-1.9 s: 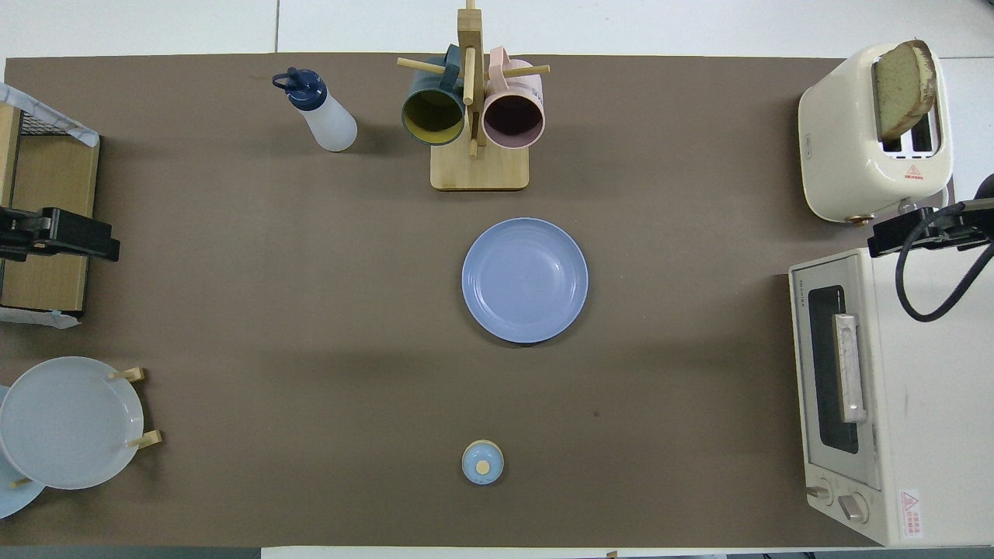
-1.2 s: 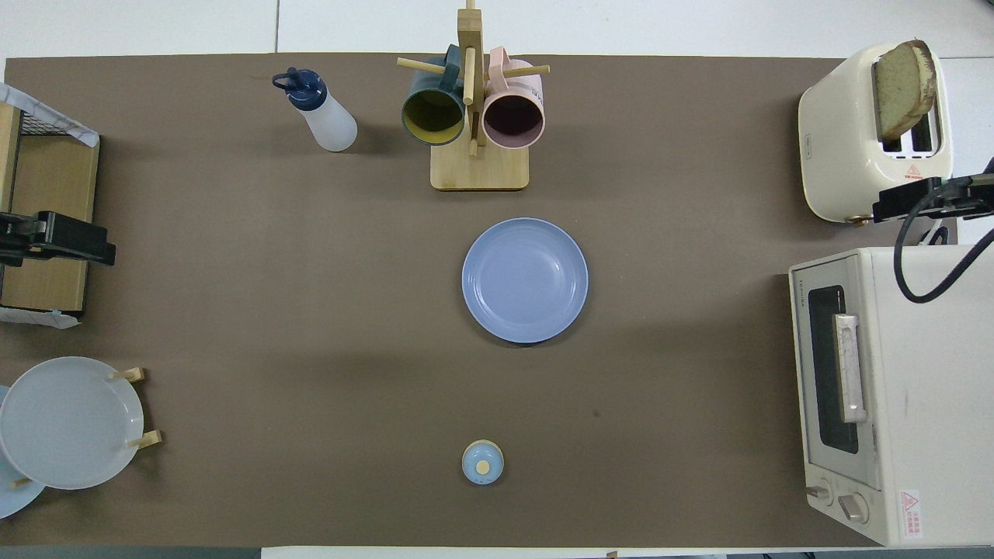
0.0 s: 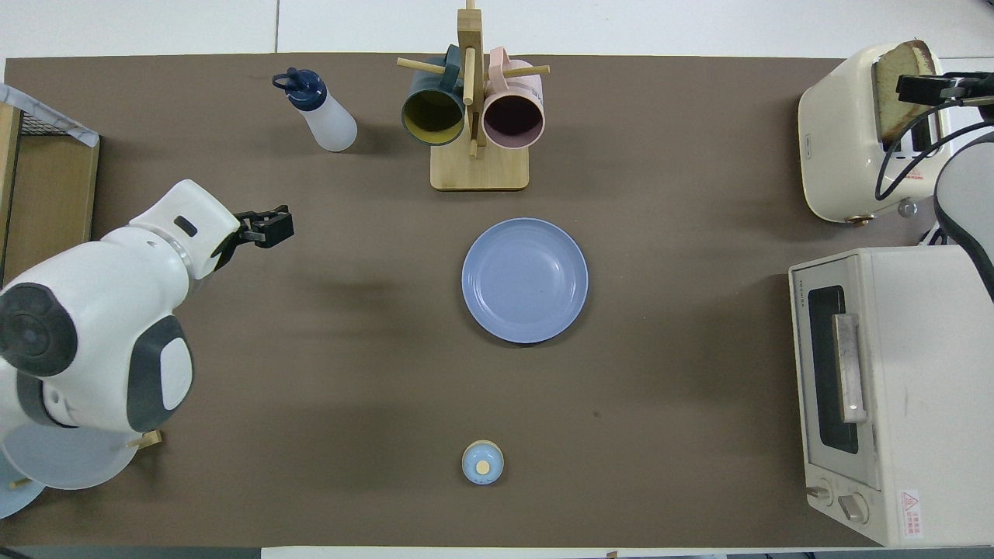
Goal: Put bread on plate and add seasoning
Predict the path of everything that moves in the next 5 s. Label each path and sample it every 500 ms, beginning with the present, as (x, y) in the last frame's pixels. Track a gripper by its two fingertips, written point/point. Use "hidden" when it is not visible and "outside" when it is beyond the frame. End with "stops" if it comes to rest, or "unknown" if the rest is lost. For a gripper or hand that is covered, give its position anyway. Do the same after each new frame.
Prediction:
slice of bread: (901, 96) (901, 96) (904, 104) (896, 131) (726, 173) (583, 229) (510, 273) (526, 289) (534, 292) (540, 289) (554, 280)
seasoning bottle with blue cap: (321, 113) (321, 113) (321, 113) (321, 113) (321, 113) (321, 113) (320, 106) (320, 106) (314, 101) (296, 81) (269, 90)
robot's left gripper: (279, 209)/(216, 207) (330, 194)/(276, 191) (345, 173)/(290, 171) (356, 138)/(301, 138) (347, 121)/(292, 123) (356, 118)/(304, 121) (354, 109)/(302, 112) (347, 107)/(311, 110) (341, 104)/(308, 107) (324, 91)/(293, 93) (297, 123)/(264, 114)
robot's right gripper: (975, 77)/(905, 81) (943, 75)/(911, 77) (927, 95)/(921, 96) (928, 102)/(922, 103) (757, 133)/(751, 134) (589, 205)/(584, 205) (520, 252)/(515, 253) (532, 271)/(528, 272) (549, 280)/(544, 280) (565, 275)/(561, 275) (588, 265)/(584, 265)

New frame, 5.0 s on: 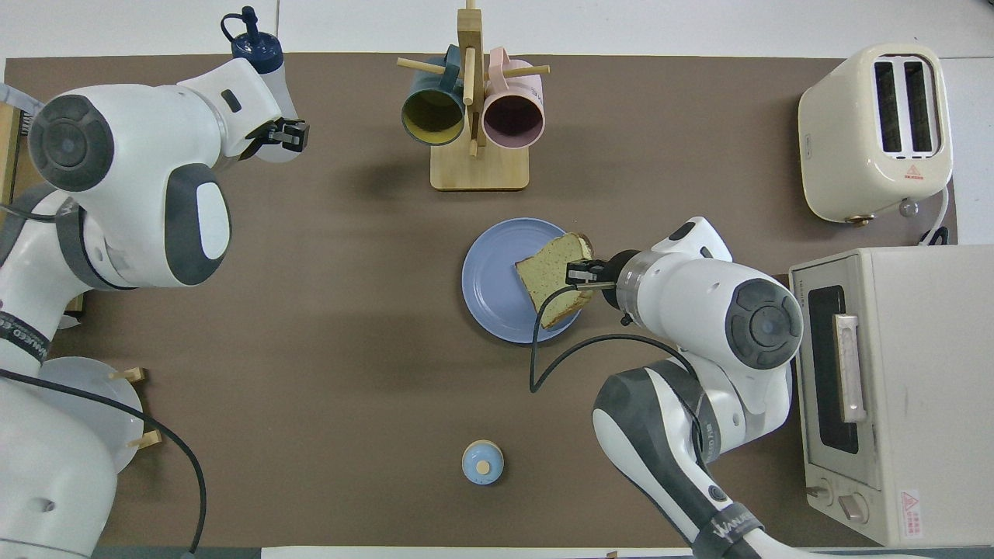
seasoning bottle with blue cap: (269, 90) (265, 156) (306, 247) (319, 307) (323, 330) stops
robot's left gripper: (297, 124)/(264, 115) (286, 198)/(258, 176) (301, 286)/(281, 253) (316, 337)/(303, 302) (327, 353)/(314, 319) (331, 357)/(318, 323) stops
robot's right gripper: (589, 265)/(585, 265) (578, 270)/(574, 269) (586, 272)/(563, 266) (608, 261)/(553, 249) (585, 256)/(522, 237) (466, 313)/(402, 300) (408, 327)/(361, 322) (396, 312)/(363, 308) (392, 312)/(365, 308) (391, 312)/(366, 309) (378, 314)/(374, 313)

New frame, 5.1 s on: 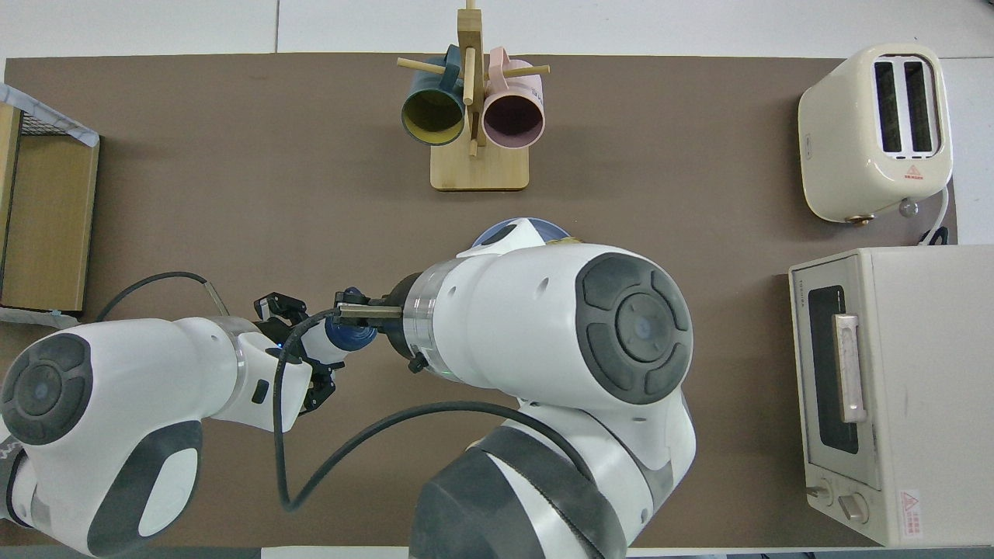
seasoning bottle with blue cap: (325, 335) (327, 334) (329, 335) (345, 322) (400, 286) (428, 264) (433, 269) (428, 263) (438, 255) (468, 255) (457, 246)
robot's left gripper: (336, 361)/(323, 327) (336, 356)/(322, 322) (339, 360)/(325, 326) (347, 353)/(331, 320) (375, 316)/(360, 285) (393, 314)/(382, 281) (409, 295)/(403, 263) (394, 276)/(390, 243) (400, 267)/(401, 234) (433, 266)/(439, 233) (419, 252)/(428, 219)
robot's right gripper: (378, 314)/(374, 313) (382, 296)/(378, 295) (420, 266)/(403, 258) (577, 251)/(509, 238) (805, 260)/(723, 259) (877, 259)/(795, 260) (898, 247)/(814, 247) (905, 248)/(821, 247) (916, 240)/(833, 242) stops

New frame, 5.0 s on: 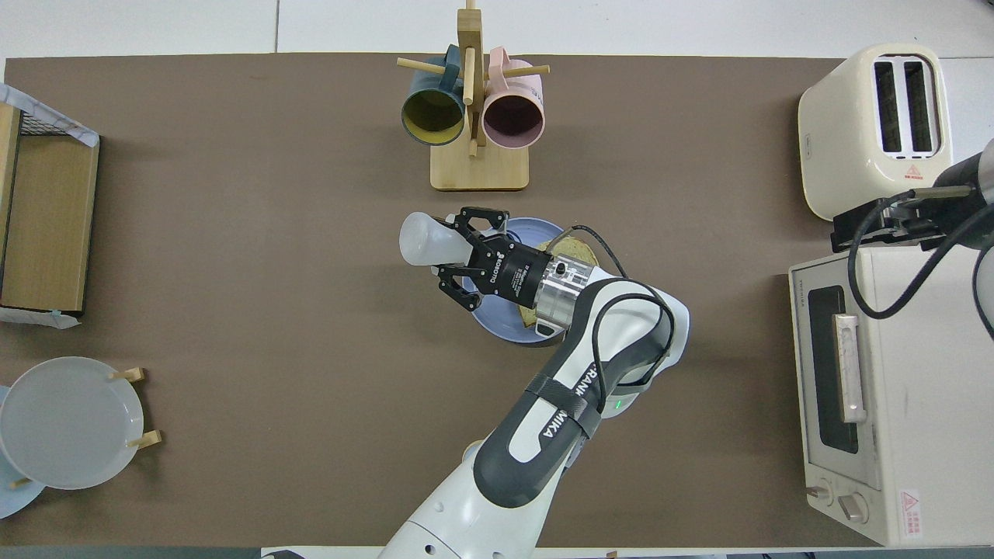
seasoning bottle with blue cap: (457, 245) (451, 245) (473, 255) (445, 235) (417, 239) (332, 212) (288, 149) (280, 125) (293, 136) (325, 156) (331, 169)
robot's left gripper: (418, 252)/(427, 219) (407, 252)/(416, 219) (439, 263)/(451, 231) (406, 240)/(414, 207) (382, 250)/(385, 216) (319, 239)/(307, 205) (287, 187)/(255, 165) (305, 150)/(272, 140) (320, 139)/(287, 132) (348, 157)/(318, 150) (354, 171)/(326, 165)

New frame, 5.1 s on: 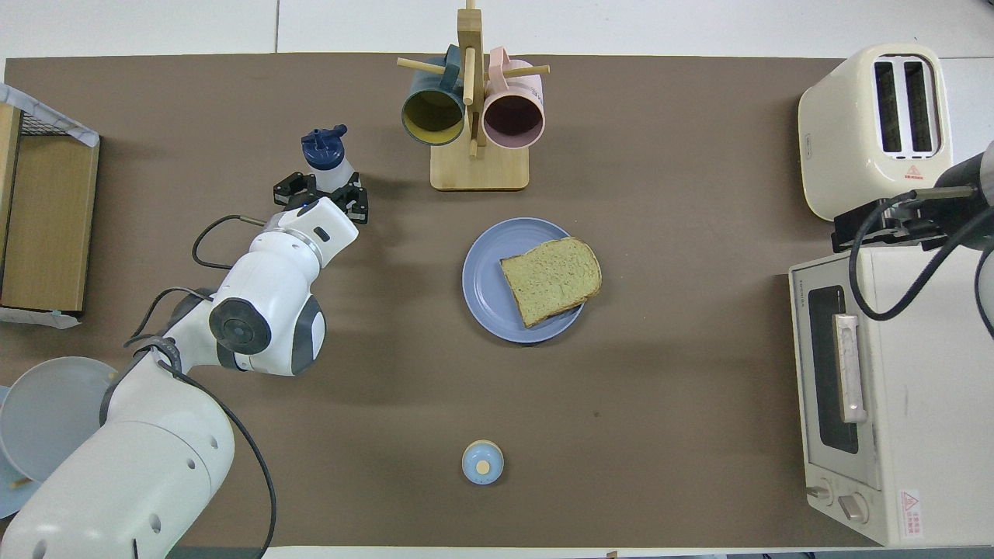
robot's left gripper: (353, 173)/(327, 167) (358, 184)/(315, 175) (359, 190)/(306, 179) (361, 207)/(309, 196) (377, 259)/(323, 247) (326, 274)/(258, 262) (168, 301)/(91, 281) (126, 274)/(45, 257) (81, 252)/outside (123, 257)/(42, 242) (115, 266)/(31, 255)

